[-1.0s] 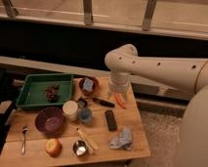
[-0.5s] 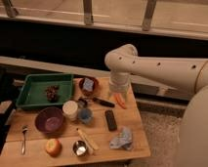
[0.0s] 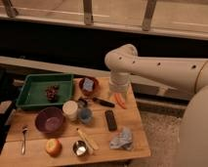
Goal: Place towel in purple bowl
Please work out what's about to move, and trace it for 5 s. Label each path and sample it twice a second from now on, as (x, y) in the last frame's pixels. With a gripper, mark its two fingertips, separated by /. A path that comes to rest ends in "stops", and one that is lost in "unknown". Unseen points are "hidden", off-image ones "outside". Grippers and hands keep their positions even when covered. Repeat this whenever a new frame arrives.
blue-gray towel: (123, 140) (123, 140) (123, 140) (123, 140) (123, 140) (123, 140) (123, 140) (124, 140) (126, 140) (122, 132) (114, 118)
robot's right gripper: (110, 98)/(129, 101) (110, 98)/(129, 101) (110, 98)/(129, 101) (119, 106)/(138, 111) (128, 120)/(147, 126) (126, 122)/(145, 127) (123, 131)/(143, 135) (117, 137)/(137, 140) (125, 140)/(133, 141) (131, 135)/(132, 135) (123, 117)/(125, 117)

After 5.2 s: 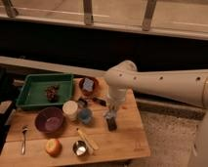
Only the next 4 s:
blue-gray towel: (111, 113) (107, 110) (104, 107) (101, 105) (77, 101) (55, 100) (48, 106) (45, 114) (42, 120)
robot's right gripper: (114, 110)/(115, 110) (108, 106)/(110, 107) (114, 107)/(115, 107) (104, 103)/(105, 103) (79, 96)/(81, 96) (53, 97)/(55, 97) (54, 97)/(56, 97) (43, 110)/(57, 108) (34, 115)/(59, 113)

